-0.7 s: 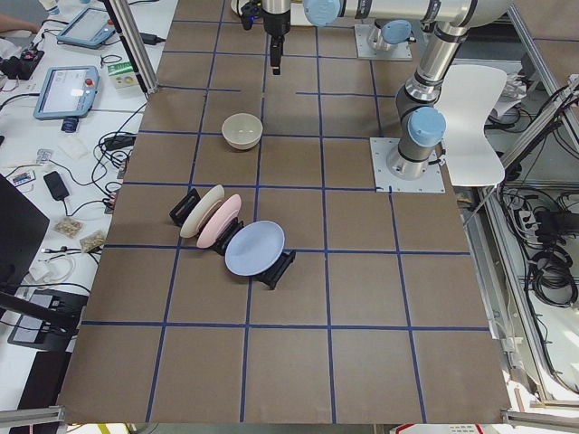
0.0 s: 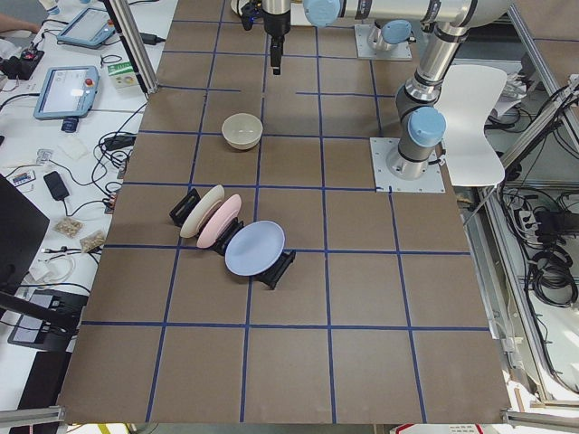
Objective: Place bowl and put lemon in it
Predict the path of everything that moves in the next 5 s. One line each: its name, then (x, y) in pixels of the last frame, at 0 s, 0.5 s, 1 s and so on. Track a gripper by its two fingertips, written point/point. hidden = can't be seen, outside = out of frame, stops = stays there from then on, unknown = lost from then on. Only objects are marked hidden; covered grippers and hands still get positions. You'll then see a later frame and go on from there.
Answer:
cream bowl: (242, 131) (242, 131) (242, 131) (242, 131) (242, 131) (242, 131) (242, 131) (244, 115) (246, 98) (248, 81) (256, 83)
right black gripper: (276, 75)/(276, 70) (271, 85)/(271, 79) (267, 94)/(267, 89) (258, 108)/(258, 102) (240, 132)/(240, 125) (235, 147)/(236, 140) (236, 155)/(238, 147) (240, 136)/(242, 130) (245, 117)/(245, 112) (249, 98)/(249, 94) (257, 98)/(257, 95)

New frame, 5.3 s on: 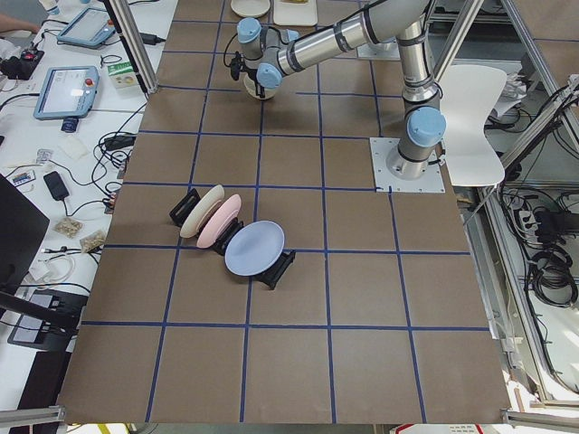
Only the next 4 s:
right black gripper: (261, 99)/(261, 95) (253, 97)/(254, 92) (245, 95)/(246, 89) (249, 90)/(250, 84) (256, 84)/(256, 77) (261, 79)/(261, 73) (263, 78)/(263, 72) stops

